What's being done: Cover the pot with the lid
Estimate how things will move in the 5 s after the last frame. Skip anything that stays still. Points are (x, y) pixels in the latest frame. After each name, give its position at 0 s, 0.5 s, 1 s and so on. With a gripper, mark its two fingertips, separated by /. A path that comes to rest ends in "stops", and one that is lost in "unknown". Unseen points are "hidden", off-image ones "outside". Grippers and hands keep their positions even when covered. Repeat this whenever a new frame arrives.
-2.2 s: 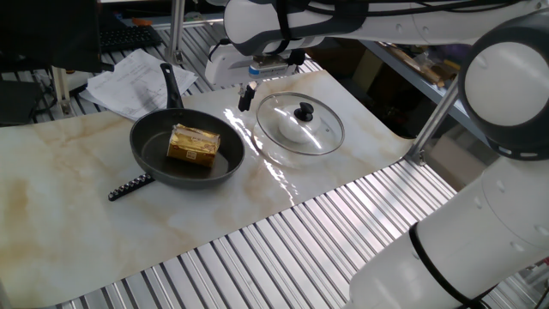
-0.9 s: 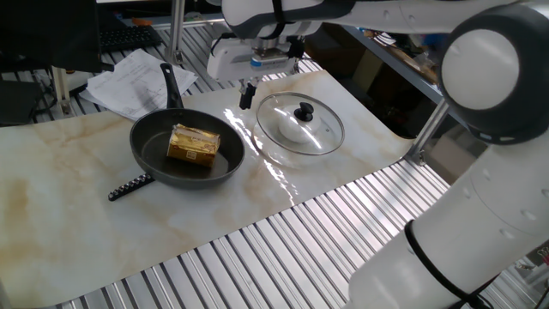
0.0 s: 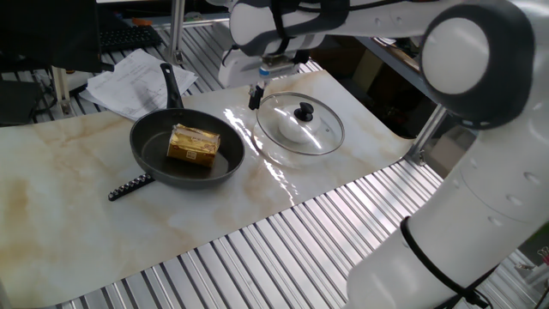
robot gripper: (251, 109)/(256, 109) (252, 106)/(256, 106) (252, 104)/(256, 103) (252, 103)/(256, 102) (254, 100)/(258, 99) (264, 96)/(268, 96) (274, 94)/(278, 93) (284, 91)/(288, 90) (293, 88)/(297, 88) (299, 89)/(302, 88) (305, 89)/(308, 88)

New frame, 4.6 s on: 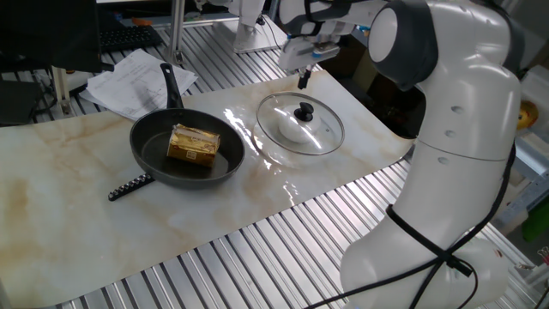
robot gripper: (300, 89)/(304, 88) (306, 89)/(310, 88) (305, 88)/(309, 87) (305, 88)/(309, 87) (307, 92)/(310, 90) (308, 96)/(312, 94) (305, 99)/(316, 94) (299, 100)/(321, 92) (299, 100)/(322, 92) (300, 110)/(322, 101) (300, 114)/(321, 105)

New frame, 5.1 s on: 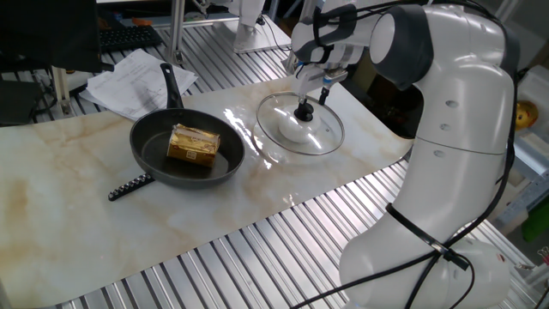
glass lid with black knob: (301, 123) (301, 123) (301, 123) (301, 123) (301, 123) (301, 123) (301, 123) (301, 123) (303, 119) (301, 112) (295, 109)
robot gripper: (300, 115)/(321, 106) (298, 117)/(319, 108) (297, 118)/(319, 109) (297, 118)/(318, 108) (297, 118)/(318, 109) (300, 117)/(316, 110) (303, 116)/(313, 112) (303, 116)/(313, 112) (304, 111)/(315, 107) (303, 103)/(313, 100) (296, 99)/(308, 97)

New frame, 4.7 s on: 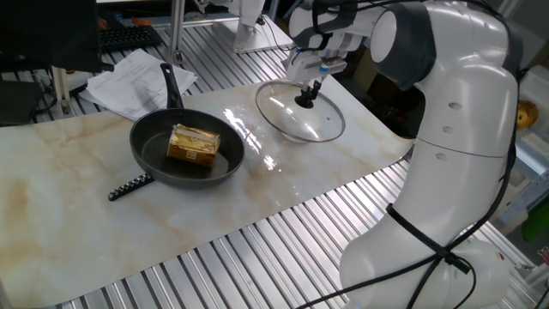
glass lid with black knob: (301, 111) (291, 108) (279, 108) (267, 112) (262, 116) (262, 116) (262, 116) (253, 120) (238, 125) (232, 126) (226, 126)
robot gripper: (303, 101)/(313, 99) (292, 98)/(304, 95) (280, 97)/(293, 95) (268, 100)/(282, 100) (262, 104)/(276, 103) (262, 103)/(276, 102) (262, 103)/(276, 102) (253, 107)/(267, 106) (238, 112)/(253, 112) (231, 112)/(247, 112) (225, 112)/(241, 113)

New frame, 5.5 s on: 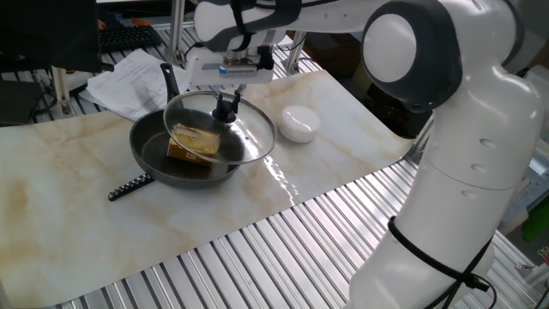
glass lid with black knob: (220, 127) (221, 127) (216, 129) (204, 130) (195, 132) (193, 133) (190, 134) (190, 136) stops
robot gripper: (219, 112)/(235, 113) (220, 113)/(235, 112) (215, 114)/(231, 114) (203, 115)/(219, 116) (194, 116)/(210, 117) (192, 118)/(208, 118) (190, 119)/(206, 119) (189, 121)/(205, 121) stops

